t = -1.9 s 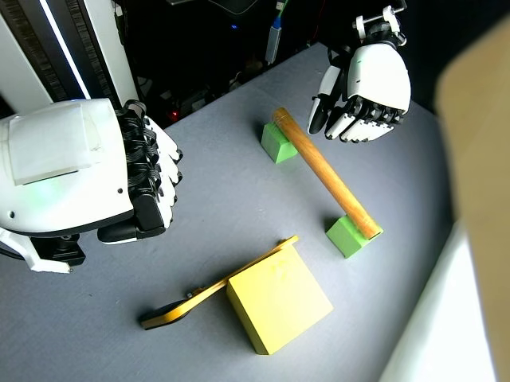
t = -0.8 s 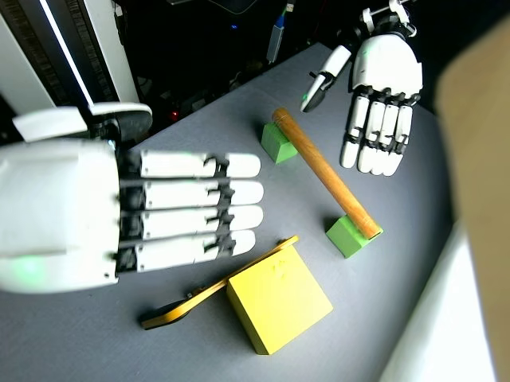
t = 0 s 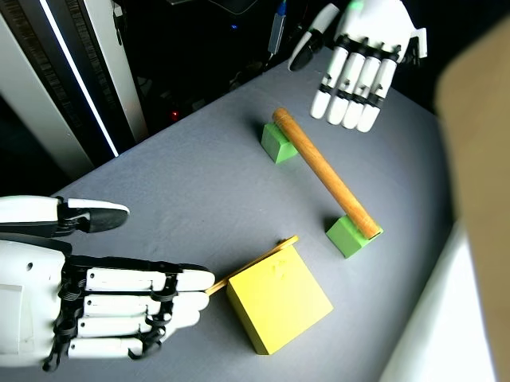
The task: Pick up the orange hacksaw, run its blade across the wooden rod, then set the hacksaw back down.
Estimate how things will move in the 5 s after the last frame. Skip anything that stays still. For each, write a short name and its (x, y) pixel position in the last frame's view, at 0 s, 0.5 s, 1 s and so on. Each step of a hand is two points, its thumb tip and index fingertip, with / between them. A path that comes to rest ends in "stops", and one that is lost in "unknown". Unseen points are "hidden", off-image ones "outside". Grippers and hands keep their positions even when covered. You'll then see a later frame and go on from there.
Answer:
left robot hand: (127, 214)/(213, 279) (96, 246)/(172, 329) (53, 278)/(121, 353) (57, 298)/(122, 367) (61, 319)/(124, 380) (100, 294)/(171, 349) (109, 299)/(183, 347) (124, 296)/(196, 339) (138, 292)/(209, 331) (152, 288)/(222, 323) (159, 285)/(228, 318)
right robot hand: (291, 69)/(316, 117) (269, 49)/(269, 96) (270, 60)/(277, 111) (267, 56)/(271, 109) (265, 53)/(264, 106) (269, 68)/(273, 119) stops

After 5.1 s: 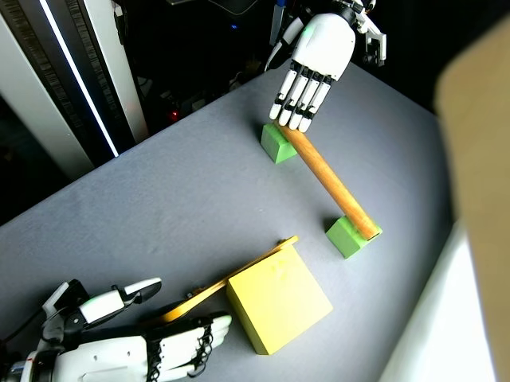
orange hacksaw with black handle: (214, 286) (206, 278) (175, 257) (175, 253) (172, 245) (174, 254) (200, 235) (226, 217) (269, 203) (300, 183) (311, 176)
left robot hand: (160, 284)/(229, 318) (161, 288)/(212, 300) (163, 291)/(176, 282) (162, 284)/(176, 275) (152, 266)/(171, 260) (137, 258)/(161, 256) (157, 232)/(183, 233) (178, 206)/(206, 209) (222, 192)/(252, 194) (257, 176)/(284, 177) (271, 173)/(296, 174)

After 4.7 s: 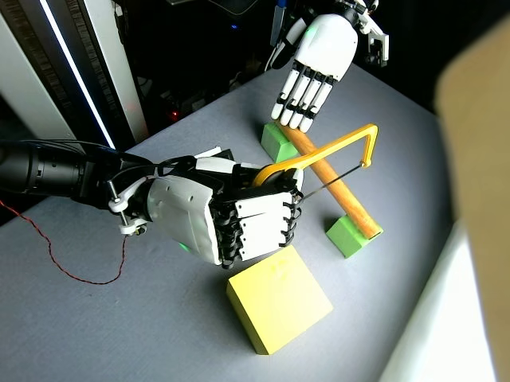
orange hacksaw with black handle: (311, 174) (312, 177) (313, 181) (314, 184) (323, 177) (337, 167) (341, 161) (327, 167) (295, 186) (265, 201) (227, 201)
left robot hand: (269, 169)/(296, 170) (273, 175)/(297, 177) (278, 180)/(298, 183) (283, 183)/(301, 187) (293, 178)/(310, 182) (306, 170)/(322, 173) (310, 165)/(326, 168) (293, 174)/(310, 178) (260, 194)/(277, 198) (228, 204)/(245, 208) (189, 195)/(207, 202)

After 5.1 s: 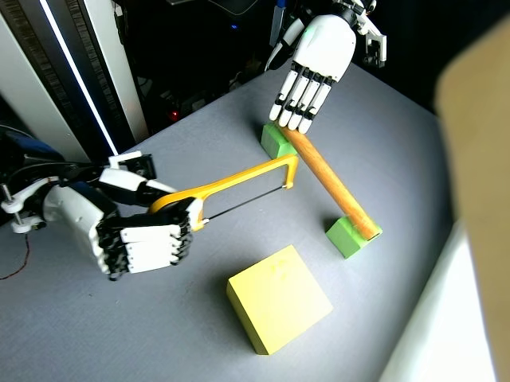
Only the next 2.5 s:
orange hacksaw with black handle: (219, 201) (212, 213) (208, 221) (213, 238) (217, 258) (218, 261)
left robot hand: (180, 193)/(198, 201) (178, 209)/(191, 216) (177, 218)/(187, 226) (178, 216)/(194, 240) (186, 185)/(210, 256) (189, 143)/(233, 208)
right robot hand: (269, 69)/(273, 119) (269, 69)/(273, 119) (269, 70)/(274, 120) (270, 72)/(276, 122) (272, 75)/(285, 126) (277, 75)/(299, 128)

